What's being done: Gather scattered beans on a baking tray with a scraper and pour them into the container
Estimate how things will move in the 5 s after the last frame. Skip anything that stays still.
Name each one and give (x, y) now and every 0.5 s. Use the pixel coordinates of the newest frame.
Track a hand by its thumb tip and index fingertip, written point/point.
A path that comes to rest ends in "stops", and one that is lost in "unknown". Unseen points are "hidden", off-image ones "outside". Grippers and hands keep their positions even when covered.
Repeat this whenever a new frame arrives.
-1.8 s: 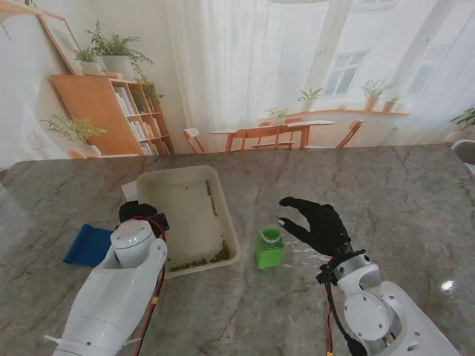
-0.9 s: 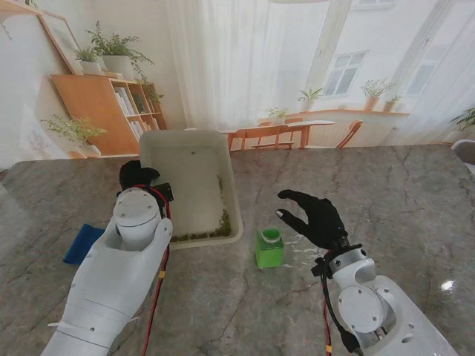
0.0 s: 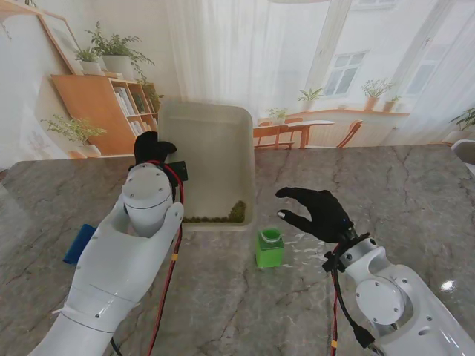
beige baking tray: (206, 168) (224, 162) (232, 162) (236, 163) (240, 162) (246, 159) (250, 157) (250, 158) (251, 158) (254, 155) (256, 152)
green beans: (224, 215) (238, 214) (241, 217) (243, 218) (245, 218) (248, 217) (251, 215) (252, 217) (253, 218) (254, 215) (254, 213)
left black robot hand: (175, 149)/(157, 136) (191, 142)/(174, 127) (200, 140)/(183, 123) (205, 139)/(189, 121) (210, 137)/(195, 119) (216, 133)/(201, 115) (220, 130)/(206, 111) (221, 132)/(207, 113) (222, 132)/(209, 113) (224, 129)/(212, 109) (226, 125)/(214, 105)
right black robot hand: (279, 214)/(276, 194) (279, 209)/(276, 188) (276, 208)/(273, 187) (275, 208)/(272, 187) (276, 207)/(273, 187) (279, 207)/(277, 187) (282, 209)/(281, 187) (286, 213)/(284, 190) stops

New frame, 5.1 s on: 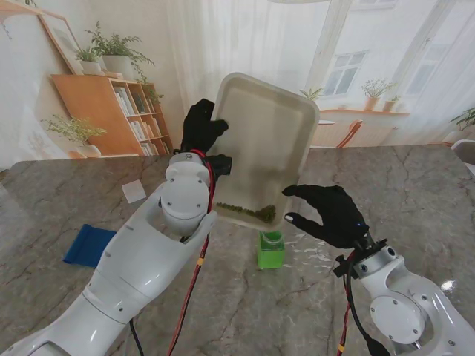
left black robot hand: (226, 125)/(215, 105) (227, 126)/(215, 105) (228, 126)/(216, 105) (230, 126)/(217, 105) (231, 127)/(219, 105) (231, 127)/(218, 105) (230, 126)/(217, 105) (230, 127)/(216, 106) (230, 128)/(217, 107) (233, 128)/(219, 106) (237, 127)/(224, 105)
right black robot hand: (286, 217)/(284, 192) (289, 221)/(286, 196) (289, 226)/(286, 201) (287, 231)/(282, 205) (284, 234)/(277, 208) (280, 235)/(270, 209) (277, 241)/(266, 215) (275, 244)/(263, 219) (274, 244)/(262, 219) (274, 242)/(261, 218) (275, 240)/(263, 217)

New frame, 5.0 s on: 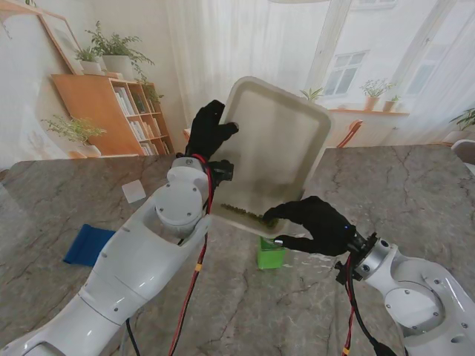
beige baking tray: (263, 156) (266, 155) (267, 154) (269, 153) (269, 153) (271, 152) (274, 151) stops
left black robot hand: (237, 127)/(224, 105) (241, 125)/(228, 103) (243, 123)/(232, 102) (245, 122)/(235, 101) (246, 122)/(235, 100) (248, 121)/(236, 100) (250, 120)/(238, 98) (252, 119)/(240, 97) stops

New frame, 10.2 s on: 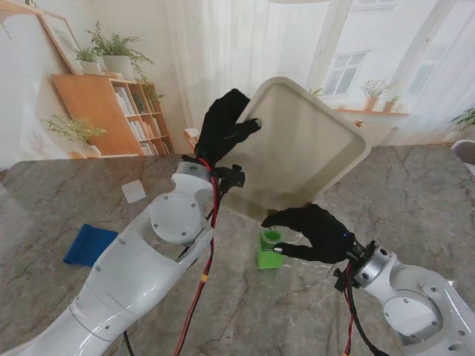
beige baking tray: (282, 153) (283, 154) (284, 155) (283, 154) (278, 149) (268, 137) (249, 127) (218, 126) (195, 151) (180, 176) (180, 194)
left black robot hand: (260, 123)/(249, 99) (260, 125)/(250, 101) (261, 126)/(251, 103) (260, 126)/(249, 103) (254, 121)/(242, 97) (242, 110)/(227, 86) (222, 102)/(204, 83) (190, 105)/(171, 90) (168, 131)/(151, 117) (155, 155)/(140, 142) (156, 176)/(141, 165)
right black robot hand: (275, 248)/(262, 225) (275, 249)/(262, 225) (276, 251)/(264, 227) (276, 252)/(264, 227) (275, 251)/(263, 225) (274, 245)/(263, 219) (276, 234)/(267, 208) (280, 229)/(274, 204) (283, 226)/(278, 202) (283, 225)/(279, 202) (278, 225)/(274, 203)

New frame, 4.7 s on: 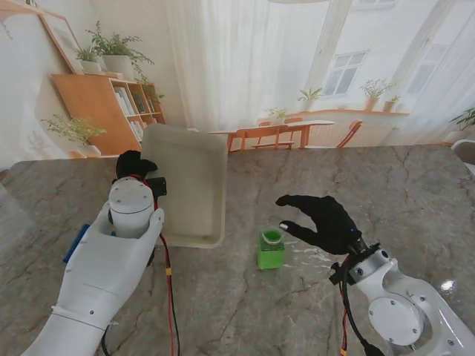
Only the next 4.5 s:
beige baking tray: (180, 186) (180, 201) (188, 217) (189, 219) stops
left black robot hand: (156, 167)/(141, 154) (156, 184)/(142, 173) (163, 200)/(150, 188) (168, 195)/(150, 187) (172, 190)/(149, 182) (171, 191)/(151, 170) (171, 209)/(155, 185) (171, 227)/(159, 199) (168, 230)/(155, 203) (169, 229)/(156, 203)
right black robot hand: (281, 225)/(276, 202) (276, 225)/(272, 204) (275, 226)/(271, 205) (275, 227)/(272, 206) (277, 228)/(274, 207) (280, 229)/(278, 207) (287, 233)/(287, 205) (293, 238)/(296, 204) (294, 260)/(293, 216) (284, 256)/(281, 212)

